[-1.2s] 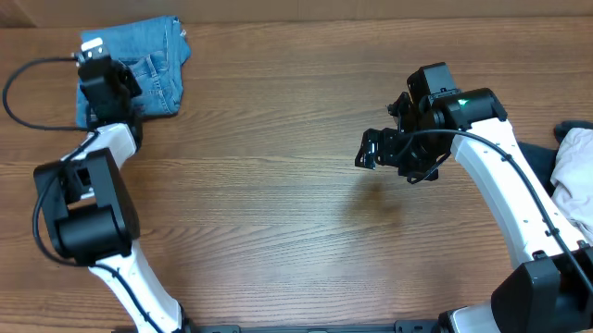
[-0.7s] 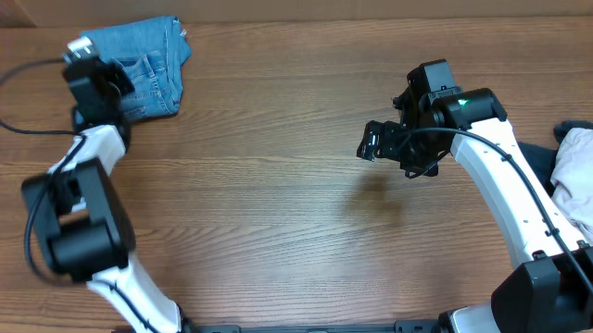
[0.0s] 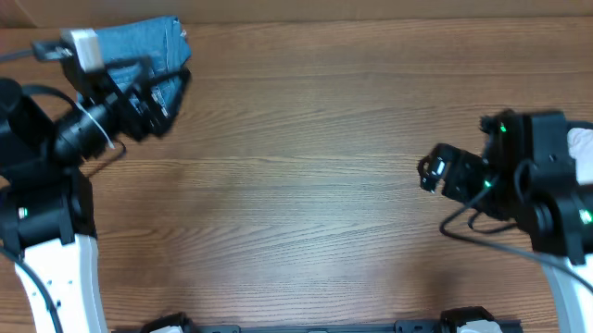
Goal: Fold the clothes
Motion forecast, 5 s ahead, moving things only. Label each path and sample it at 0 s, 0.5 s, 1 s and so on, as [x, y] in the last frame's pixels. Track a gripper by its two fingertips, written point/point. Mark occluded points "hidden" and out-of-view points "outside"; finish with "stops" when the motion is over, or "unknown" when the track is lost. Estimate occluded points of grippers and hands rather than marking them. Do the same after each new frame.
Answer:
robot's left gripper: [154, 64]/[188, 75] [219, 151]/[259, 182] [250, 164]/[287, 187] [254, 168]/[291, 178] [257, 186]/[292, 188] [257, 186]/[292, 189] [257, 187]/[292, 189] [257, 187]/[292, 189] [257, 187]/[292, 189] [256, 187]/[291, 190] [255, 173]/[291, 194]
robot's right gripper: [422, 168]/[471, 188] [471, 200]/[520, 234] [521, 241]/[565, 281] [519, 243]/[564, 283] [524, 242]/[568, 284] [516, 206]/[549, 243] [453, 178]/[494, 188] [429, 184]/[473, 181] [433, 185]/[478, 188] stops

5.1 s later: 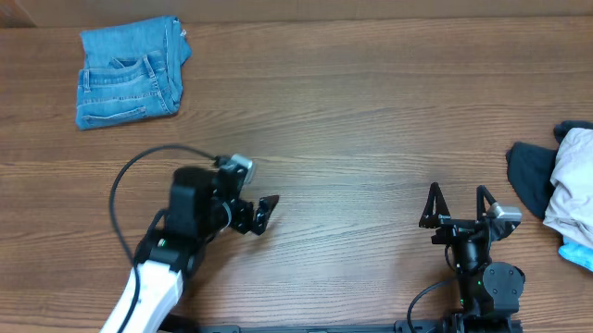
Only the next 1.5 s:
robot's left gripper: [239, 179]/[276, 198] [193, 187]/[237, 204] [179, 190]/[227, 205] [176, 190]/[226, 204]

